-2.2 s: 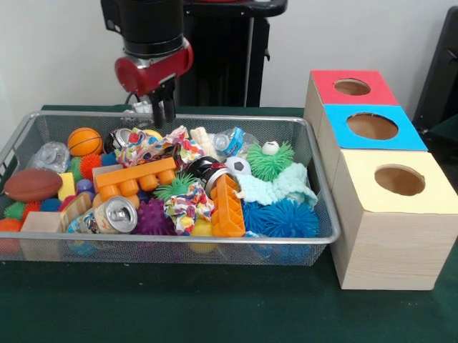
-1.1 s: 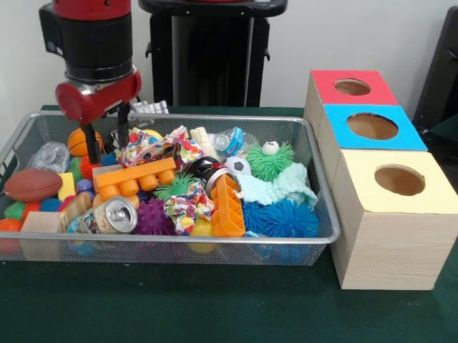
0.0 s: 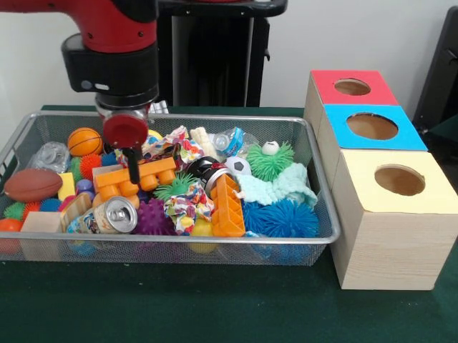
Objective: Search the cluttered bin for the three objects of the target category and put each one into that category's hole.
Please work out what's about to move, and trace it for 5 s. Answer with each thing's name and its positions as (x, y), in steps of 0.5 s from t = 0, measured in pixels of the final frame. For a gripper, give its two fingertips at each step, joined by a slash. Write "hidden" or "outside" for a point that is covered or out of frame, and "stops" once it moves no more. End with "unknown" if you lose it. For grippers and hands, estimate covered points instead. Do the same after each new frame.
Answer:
robot gripper: (135, 183)/(135, 161) (158, 177)/(158, 157) (161, 181)/(165, 164) (159, 183)/(162, 167) (153, 179)/(157, 165) (171, 156)/(171, 147) (207, 124)/(203, 117) (211, 117)/(203, 105) (208, 122)/(205, 106) (197, 145)/(193, 128) (185, 160)/(182, 142)

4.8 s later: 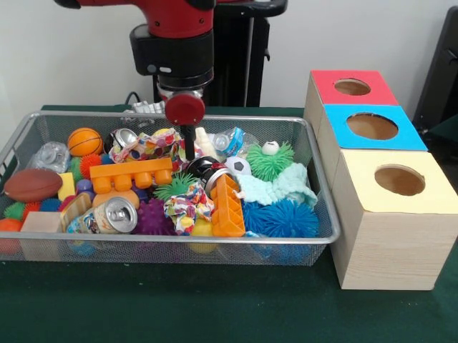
crumpled colorful dotted paper: (137, 149) (138, 146) (137, 148) (133, 148) (131, 143) (129, 141) (110, 139) (89, 145) (89, 161) (87, 178) (87, 182)
crumpled colorful dotted paper: (177, 149) (174, 149) (172, 148) (170, 147) (164, 142) (150, 141) (147, 142) stops
robot gripper: (190, 159)/(187, 141) (178, 162)/(176, 145) (172, 158)/(171, 146) (163, 153)/(163, 145) (146, 142)/(147, 136) (119, 138)/(122, 132) (94, 135)/(98, 129) (70, 140)/(76, 130) (78, 150)/(88, 134) (110, 151)/(121, 132) (170, 139)/(178, 121)

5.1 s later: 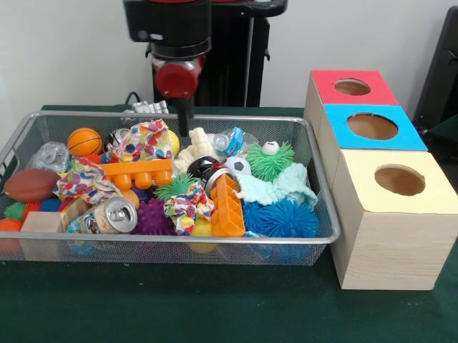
cream knitted cloth: (198, 150) (198, 150) (198, 150) (198, 150) (198, 150) (198, 150) (200, 151) (204, 152) (211, 152) (226, 153) (240, 152)
plastic bottle with blue label: (233, 143) (233, 143) (233, 143) (233, 143) (233, 143) (233, 143) (235, 143) (240, 144) (250, 144) (264, 141) (274, 137)
green spiky toy with white top: (270, 160) (270, 160) (270, 160) (270, 160) (270, 160) (270, 160) (270, 160) (273, 160) (279, 160) (287, 160) (290, 160)
robot gripper: (184, 136)/(190, 118) (212, 143)/(215, 125) (199, 148)/(202, 132) (179, 145)/(185, 130) (167, 154)/(175, 139) (167, 157)/(181, 141) (183, 156)/(197, 141) (196, 155)/(210, 140) (210, 154)/(224, 140) (229, 151)/(242, 138) (245, 150)/(257, 138)

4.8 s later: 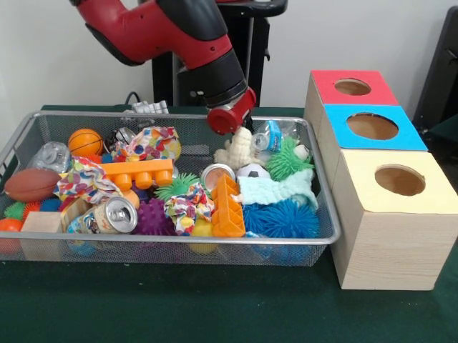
cream knitted cloth: (238, 152) (241, 152) (237, 152) (229, 151) (218, 153) (212, 154) stops
plastic bottle with blue label: (273, 137) (273, 136) (267, 136) (256, 133) (233, 136) (217, 140) (214, 141) stops
robot gripper: (243, 149)/(254, 137) (244, 151)/(257, 139) (239, 151)/(249, 140) (231, 149)/(236, 140) (209, 150)/(213, 145) (189, 151)/(194, 147) (183, 150)/(188, 146) (182, 155)/(189, 151) (189, 161)/(201, 155) (201, 164)/(221, 152) (221, 159)/(237, 146)

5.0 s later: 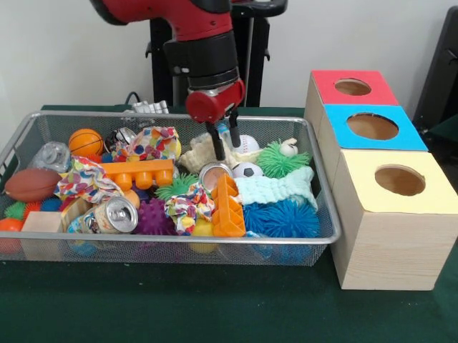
long orange toy block: (132, 174) (132, 174) (132, 174) (132, 174) (130, 177) (129, 175) (135, 183) (140, 184) (154, 161) (204, 135) (231, 124)
crumpled colorful dotted paper: (149, 146) (144, 146) (133, 145) (139, 146) (140, 146) (140, 146) (137, 149) (135, 149) (139, 149) stops
plastic bottle with blue label: (212, 141) (192, 141) (177, 140) (183, 148) (185, 150) (185, 150) (185, 150) (185, 150) (186, 150) (185, 143) (188, 138)
robot gripper: (221, 159)/(237, 146) (213, 152)/(223, 136) (180, 146)/(195, 138) (142, 159)/(164, 148) (130, 172)/(154, 161) (130, 183)/(155, 169) (140, 197)/(160, 180) (153, 197)/(165, 184) (174, 179)/(183, 169) (223, 144)/(229, 134) (250, 131)/(255, 120)

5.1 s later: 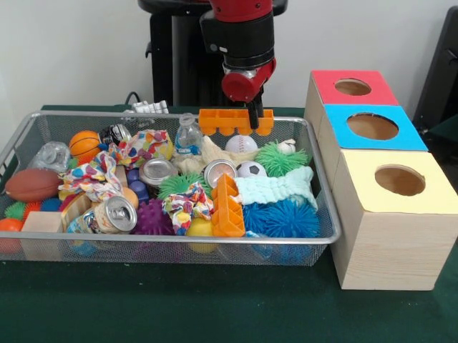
long orange toy block: (236, 121) (233, 133) (230, 152) stops
robot gripper: (255, 129)/(260, 117) (251, 131)/(259, 117) (249, 134)/(262, 117) (257, 135)/(270, 118) (266, 145)/(280, 128) (247, 165)/(266, 149) (208, 176)/(232, 161) (189, 181)/(216, 166) (166, 191)/(195, 176) (151, 197)/(180, 183) (138, 190)/(162, 176)

